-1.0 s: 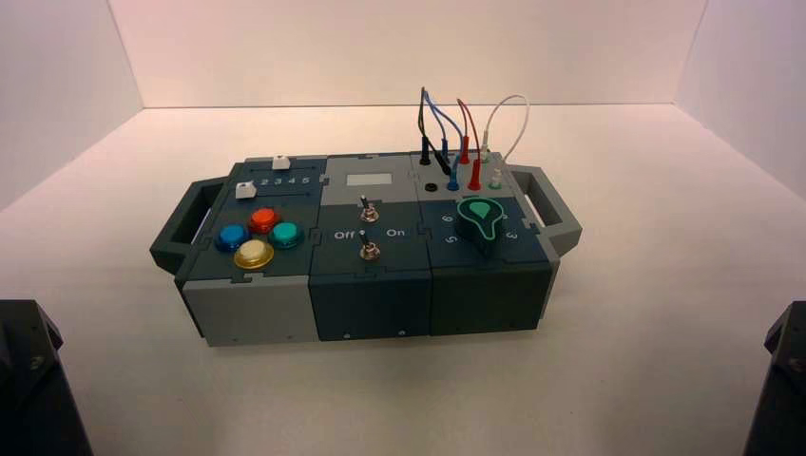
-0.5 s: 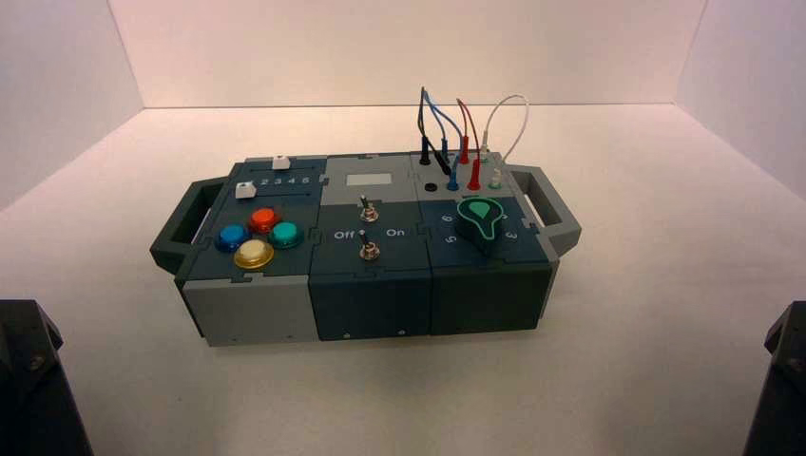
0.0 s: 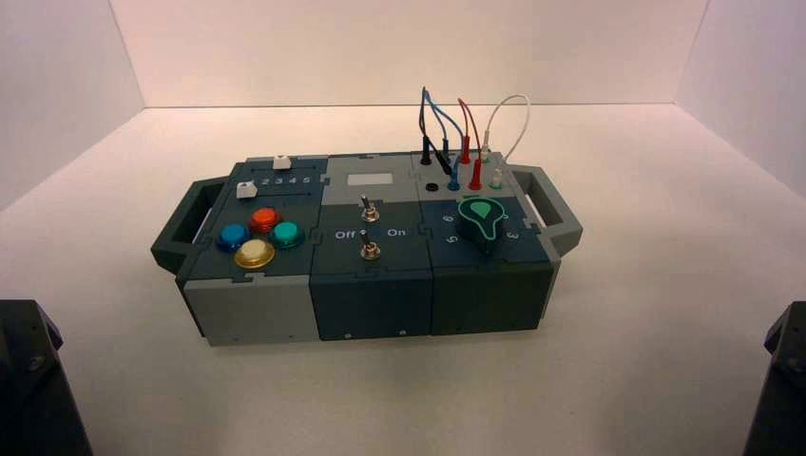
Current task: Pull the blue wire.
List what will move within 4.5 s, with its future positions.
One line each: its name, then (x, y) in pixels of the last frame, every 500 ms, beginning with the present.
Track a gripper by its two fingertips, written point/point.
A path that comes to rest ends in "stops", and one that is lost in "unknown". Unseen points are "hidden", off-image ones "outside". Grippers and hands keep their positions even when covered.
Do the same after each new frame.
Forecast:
blue wire: (447, 136) (447, 136) (447, 136) (447, 136) (447, 136) (445, 129) (442, 123) (440, 116) (435, 116) (462, 154)
robot's left gripper: outside (268, 60)/(268, 60) (293, 87)/(293, 87) (297, 90)/(297, 90) (298, 89)/(298, 89) (297, 89)/(297, 89) (297, 89)/(297, 89) (299, 84)/(299, 84) (299, 82)/(299, 82) (287, 79)/(287, 79)
robot's right gripper: outside (550, 31)/(552, 31) (455, 132)/(512, 124) (431, 163)/(487, 152) (434, 160)/(489, 150) (430, 159)/(484, 150) (452, 159)/(459, 158) (453, 123)/(458, 123) (441, 126)/(446, 125) (439, 142)/(472, 137)

